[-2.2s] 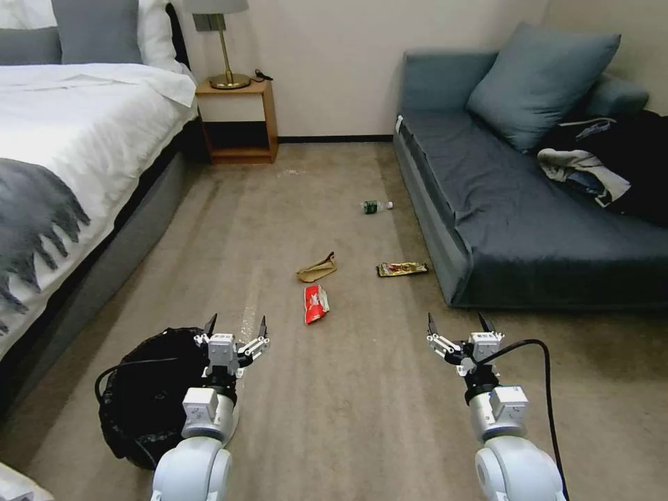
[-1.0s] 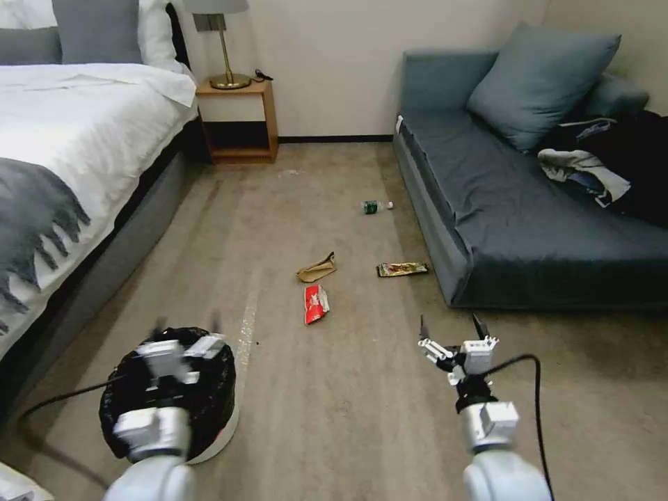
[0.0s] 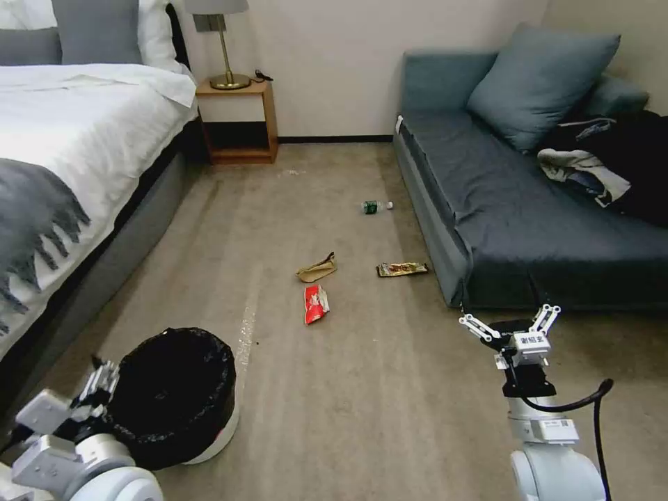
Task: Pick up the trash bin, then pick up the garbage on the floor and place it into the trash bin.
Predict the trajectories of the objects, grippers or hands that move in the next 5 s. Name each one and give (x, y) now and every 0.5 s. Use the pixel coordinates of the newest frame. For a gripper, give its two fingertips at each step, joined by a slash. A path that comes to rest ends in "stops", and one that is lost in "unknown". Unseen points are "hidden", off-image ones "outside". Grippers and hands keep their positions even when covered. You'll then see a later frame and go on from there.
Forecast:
trash bin with black liner: (170, 398) (170, 398) (170, 398) (186, 384) (207, 365) (196, 367) (189, 367) (186, 366) stops
red snack wrapper: (315, 304) (315, 304) (315, 304) (315, 304) (315, 304) (315, 304) (314, 315) (312, 353) (310, 403) stops
gold printed wrapper: (402, 269) (402, 269) (402, 269) (402, 269) (402, 269) (402, 269) (404, 278) (410, 307) (419, 344) stops
crumpled brown paper bag: (317, 269) (317, 269) (317, 269) (317, 269) (317, 269) (317, 269) (316, 278) (315, 309) (313, 347) stops
plastic bottle with green label: (376, 207) (376, 207) (376, 207) (376, 207) (376, 207) (376, 207) (376, 212) (379, 230) (383, 252) stops
robot's left gripper: (43, 410)/(96, 359) (82, 448)/(128, 403) (108, 429)/(129, 410) (113, 412)/(117, 408) (159, 343)/(163, 343) (156, 341)/(160, 341) (145, 342)/(149, 342) (143, 342)/(147, 342) (143, 339)/(147, 339) (136, 340)/(140, 340) (135, 342)/(140, 341)
robot's right gripper: (529, 276)/(464, 285) (517, 282)/(454, 291) (515, 286)/(452, 295) (511, 286)/(450, 295) (479, 294)/(428, 300) (483, 294)/(432, 302) (477, 295)/(426, 305) (473, 294)/(422, 305) (461, 291)/(413, 305) (392, 331)/(357, 351) (347, 370)/(316, 389)

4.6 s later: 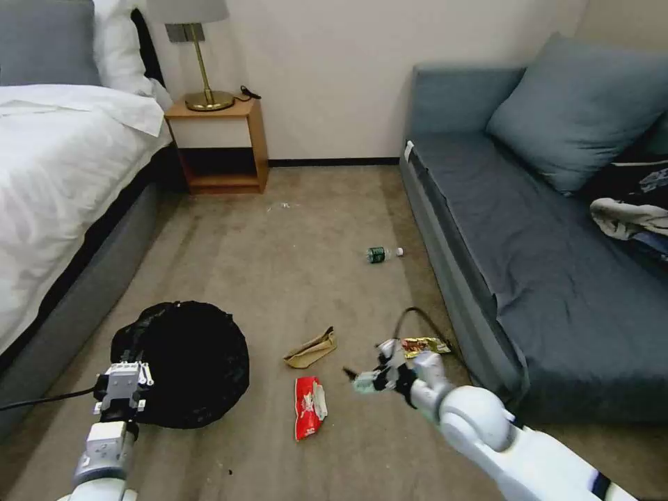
red snack wrapper: (309, 407) (309, 407) (309, 407) (310, 396) (312, 369) (246, 349) (225, 349) (212, 381) (206, 395) (202, 393) (198, 391)
gold printed wrapper: (420, 347) (420, 347) (420, 347) (420, 347) (420, 347) (420, 347) (420, 347) (420, 347) (420, 347) (420, 347) (423, 360)
crumpled brown paper bag: (311, 350) (311, 350) (311, 350) (311, 350) (311, 350) (311, 350) (311, 350) (311, 350) (311, 350) (311, 350) (310, 364)
robot's left gripper: (137, 341)/(142, 341) (135, 342)/(140, 342) (141, 343)/(146, 343) (139, 343)/(144, 343) (143, 346)/(147, 345) (146, 344)/(151, 344) (150, 341)/(154, 341) (151, 344)/(155, 344) (146, 343)/(151, 342) (139, 341)/(143, 341) (138, 340)/(142, 340)
robot's right gripper: (377, 348)/(345, 370) (343, 372)/(312, 390) (339, 393)/(311, 411) (329, 398)/(318, 406) (329, 373)/(329, 373) (255, 328)/(255, 328) (241, 342)/(240, 343) (236, 328)/(219, 345) (362, 264)/(326, 290) (469, 292)/(419, 303) (474, 299)/(422, 309)

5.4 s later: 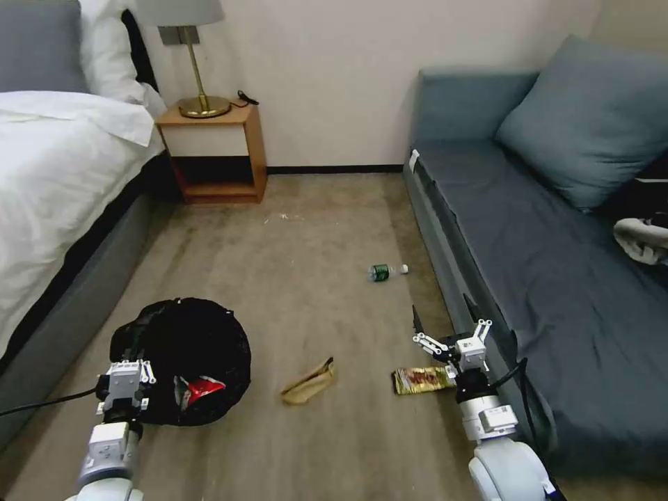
gold printed wrapper: (427, 379) (432, 398) (432, 398) (434, 398) (436, 398) (438, 398) (438, 389) (437, 387) stops
crumpled brown paper bag: (309, 383) (309, 401) stops
robot's right gripper: (465, 298)/(415, 309) (444, 307)/(400, 323) (418, 363)/(387, 382) (420, 385)/(398, 399) (412, 393)/(394, 404) (415, 396)/(403, 406) (410, 399)/(410, 399) (407, 392)/(406, 393) (418, 389)/(401, 401) (428, 389)/(409, 403) (421, 397)/(418, 400)

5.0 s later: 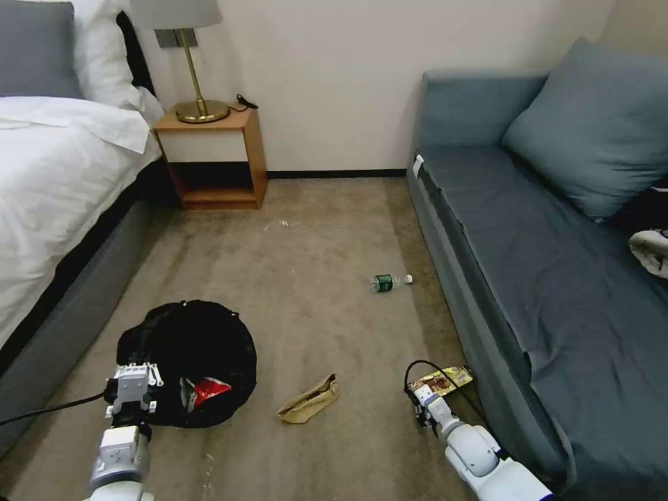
red snack wrapper: (202, 392) (206, 390) (212, 391) (214, 389) (216, 385) (214, 385) (210, 387) stops
gold printed wrapper: (439, 383) (368, 363) (257, 344) (223, 350) (216, 358) (221, 370) stops
robot's right gripper: (421, 397)/(418, 400) (366, 363)/(366, 363) (258, 363)/(258, 363) (246, 350)/(246, 350) (208, 346)/(208, 346) (246, 326)/(227, 339) (341, 297)/(306, 324) (379, 318)/(345, 341) (345, 364)/(338, 403) (331, 372)/(330, 405) (331, 380)/(331, 394)

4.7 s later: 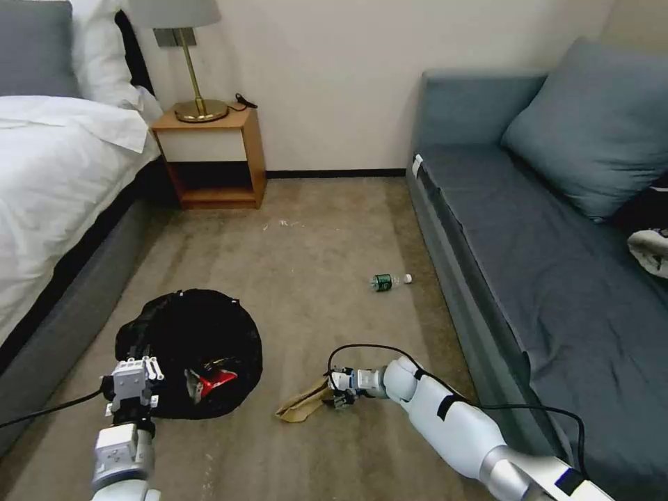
crumpled brown paper bag: (308, 401) (308, 390) (299, 318) (253, 299) (219, 317) (203, 335) (204, 345) (209, 352) stops
plastic bottle with green label: (389, 282) (389, 282) (389, 282) (389, 282) (389, 282) (389, 282) (389, 282) (389, 282) (389, 282) (391, 290) (395, 314)
robot's right gripper: (326, 376)/(325, 401) (336, 386)/(336, 391) (343, 314)/(343, 315) (264, 323)/(264, 324) (234, 340)/(233, 341) (239, 337)/(226, 360) (278, 288)/(251, 324) (425, 259)/(382, 273) (485, 304)/(434, 316) (467, 301)/(418, 316) (458, 300)/(411, 316)

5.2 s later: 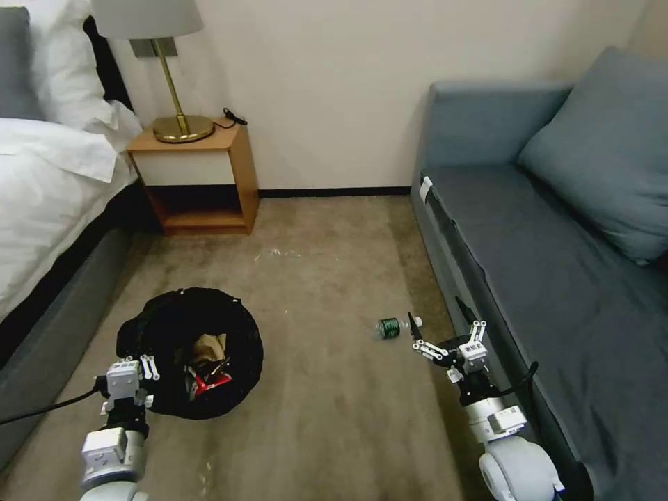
plastic bottle with green label: (397, 327) (399, 341) (402, 355) (404, 368) (367, 347) (329, 326) (275, 313) (195, 311) (196, 325) (187, 354) (185, 367)
robot's left gripper: (142, 334)/(146, 334) (141, 333)/(145, 332) (141, 333)/(145, 333) (140, 331)/(144, 331) (143, 332)/(147, 332) (142, 334)/(146, 334) (150, 335)/(154, 335) (152, 335)/(156, 334) (152, 333)/(156, 333) (138, 334)/(142, 333) (140, 374)/(143, 371)
robot's right gripper: (457, 301)/(411, 316) (448, 303)/(403, 319) (409, 312)/(379, 338) (412, 346)/(398, 378) (407, 357)/(396, 385) (385, 349)/(379, 362) (271, 300)/(263, 308) (205, 316)/(194, 324) (227, 311)/(192, 334) (287, 248)/(247, 278) (470, 242)/(414, 251)

